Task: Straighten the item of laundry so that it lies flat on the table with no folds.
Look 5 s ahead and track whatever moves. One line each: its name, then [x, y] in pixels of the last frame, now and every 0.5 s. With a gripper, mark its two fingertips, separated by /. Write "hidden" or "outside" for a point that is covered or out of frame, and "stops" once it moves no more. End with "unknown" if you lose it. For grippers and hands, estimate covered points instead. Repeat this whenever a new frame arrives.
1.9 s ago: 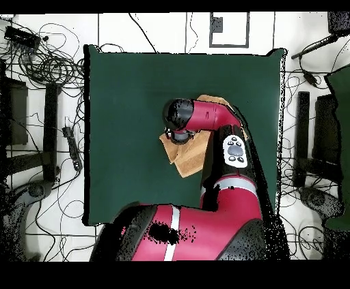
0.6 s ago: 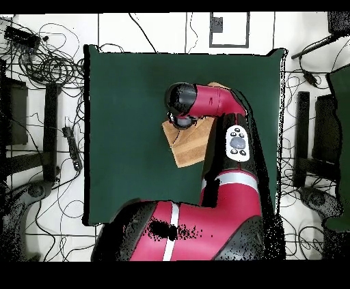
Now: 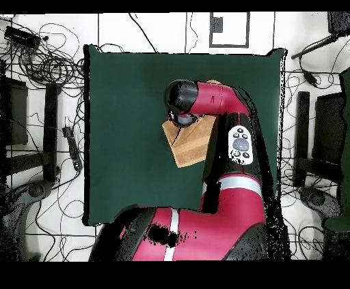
gripper: [184, 118]/[184, 118] [187, 110]/[187, 110] [187, 109]/[187, 109] [187, 110]/[187, 110] [187, 110]/[187, 110] [187, 108]/[187, 108] [188, 101]/[188, 101] [189, 96]/[189, 96] [190, 90]/[190, 90] [187, 91]/[187, 91] [185, 91]/[185, 91]

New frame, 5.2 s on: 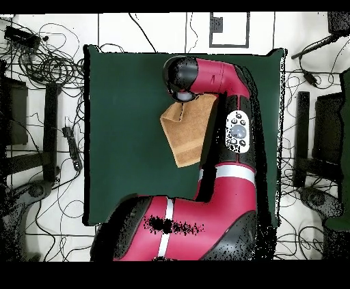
orange towel: [206, 120] [206, 120] [206, 120] [206, 119] [206, 119] [206, 119] [206, 118] [205, 118] [200, 115] [194, 110] [194, 109]
gripper: [185, 90]/[185, 90] [185, 90]/[185, 90] [185, 90]/[185, 90] [185, 87]/[185, 87] [185, 86]/[185, 86] [185, 85]/[185, 85] [185, 84]/[185, 84] [183, 84]/[183, 84] [170, 82]/[170, 82] [158, 81]/[158, 81] [159, 81]/[159, 81]

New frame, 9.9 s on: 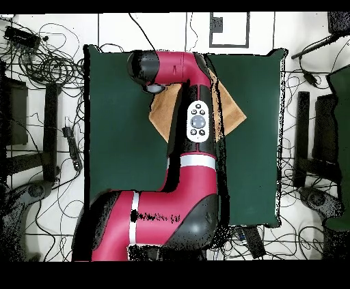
gripper: [159, 81]/[159, 81] [153, 81]/[164, 80] [153, 81]/[164, 80] [153, 80]/[164, 79] [155, 76]/[166, 74] [158, 74]/[169, 73] stops

